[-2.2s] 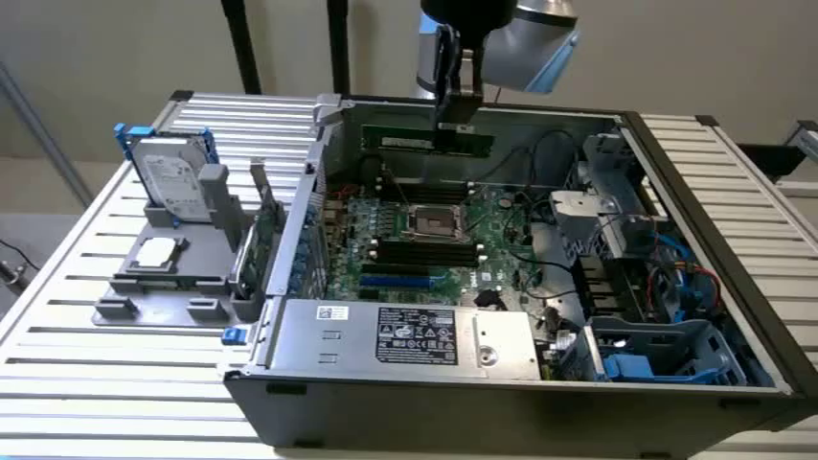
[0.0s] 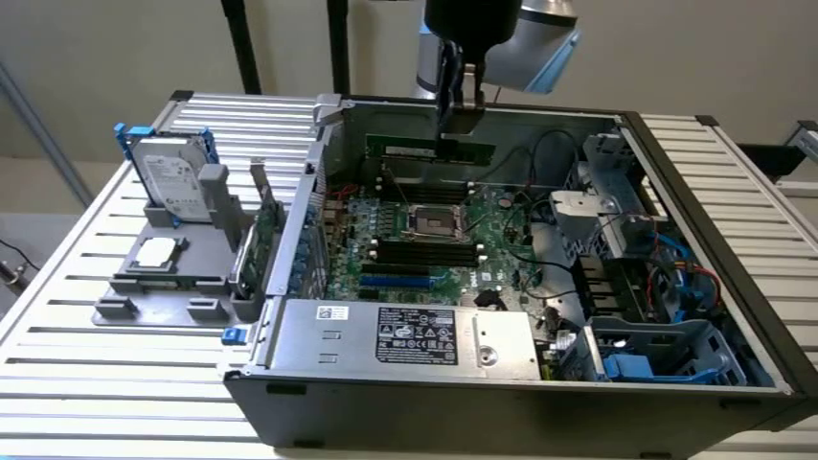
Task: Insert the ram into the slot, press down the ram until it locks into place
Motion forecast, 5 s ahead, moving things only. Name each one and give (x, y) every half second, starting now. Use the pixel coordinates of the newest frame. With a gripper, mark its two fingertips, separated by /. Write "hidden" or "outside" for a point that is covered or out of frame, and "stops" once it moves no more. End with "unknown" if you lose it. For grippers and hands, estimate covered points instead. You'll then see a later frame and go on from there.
green RAM stick: (429, 149) (429, 155) (430, 161) (433, 166) (438, 172) (438, 179) (437, 186) (436, 193) (434, 200) (433, 207) (432, 213)
gripper: (444, 148)/(445, 150) (443, 154)/(443, 156) (443, 159)/(443, 161) (448, 165)/(448, 167) (453, 172)/(453, 174) (452, 178)/(452, 180) (451, 185)/(451, 187) (450, 194)/(450, 196) (449, 201)/(449, 203) (446, 207)/(447, 209) (444, 213)/(444, 215)

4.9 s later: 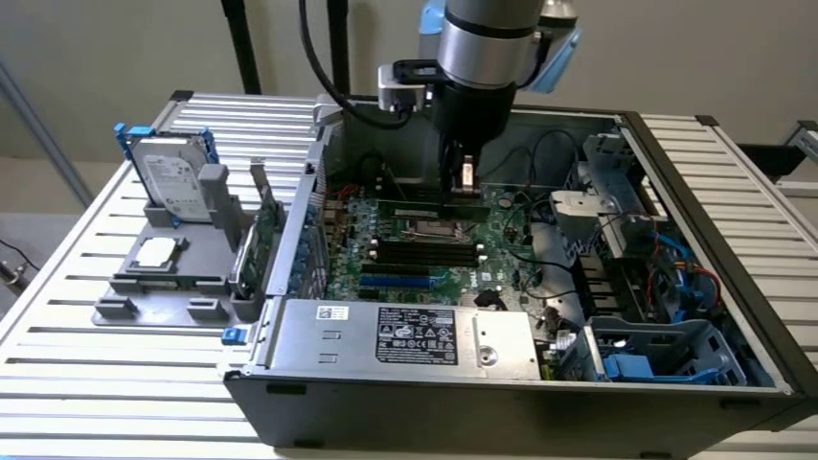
green RAM stick: (432, 212) (432, 218) (431, 223) (431, 229) (429, 235) (429, 240) stops
gripper: (444, 212)/(445, 214) (443, 218)/(443, 220) (442, 223)/(442, 225) (441, 229)/(441, 231) (440, 234)/(440, 236) (439, 239)/(439, 241) stops

